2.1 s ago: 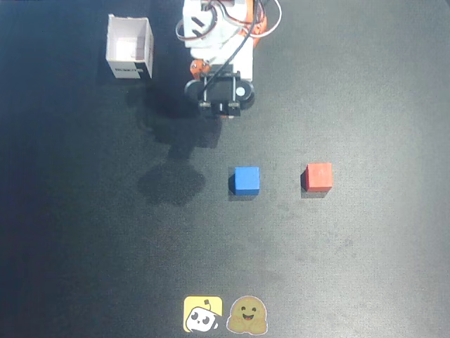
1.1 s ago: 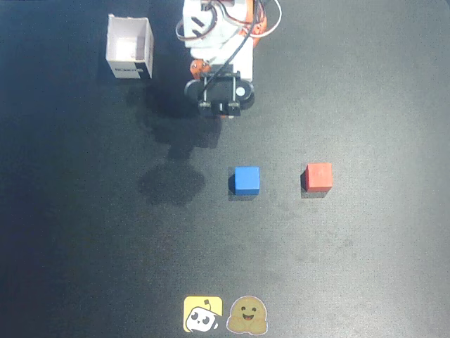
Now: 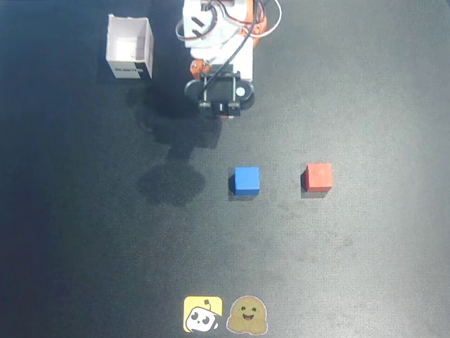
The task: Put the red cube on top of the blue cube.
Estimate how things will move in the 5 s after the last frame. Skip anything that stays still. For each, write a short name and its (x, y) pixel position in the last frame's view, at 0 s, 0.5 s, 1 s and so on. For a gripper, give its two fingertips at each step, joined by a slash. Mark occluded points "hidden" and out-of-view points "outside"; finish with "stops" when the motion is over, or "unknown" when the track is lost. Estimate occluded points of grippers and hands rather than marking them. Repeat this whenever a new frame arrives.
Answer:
red cube: (319, 177) (319, 177) (319, 177) (319, 177) hidden (319, 177) (319, 177) (319, 177) (315, 175) (293, 166) (255, 162)
gripper: (227, 116)/(227, 116) (230, 125)/(228, 125) (251, 152)/(249, 153) (287, 169)/(276, 171) (323, 174)/(298, 179) (333, 171)/(304, 174) (335, 175)/(306, 176) (334, 176)/(306, 177) (334, 176)/(315, 176) (307, 166)/(288, 165) (271, 169)/(251, 168)

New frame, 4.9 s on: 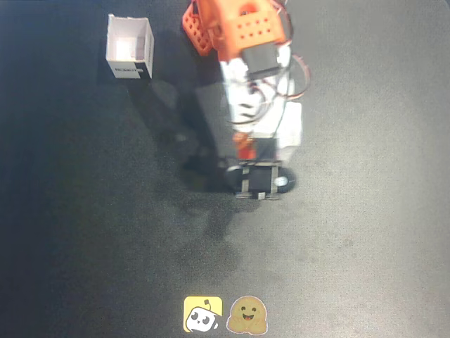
red cube: (259, 161) (241, 166) (245, 175) stops
gripper: (275, 169)/(256, 167) (257, 173)/(237, 172) (258, 178)/(238, 178) (258, 178)/(239, 177) (259, 178)/(240, 178) (258, 175)/(239, 175) (258, 172)/(231, 172) (261, 174)/(226, 174) (259, 154)/(227, 156) (240, 120)/(239, 120) (236, 116)/(236, 116)

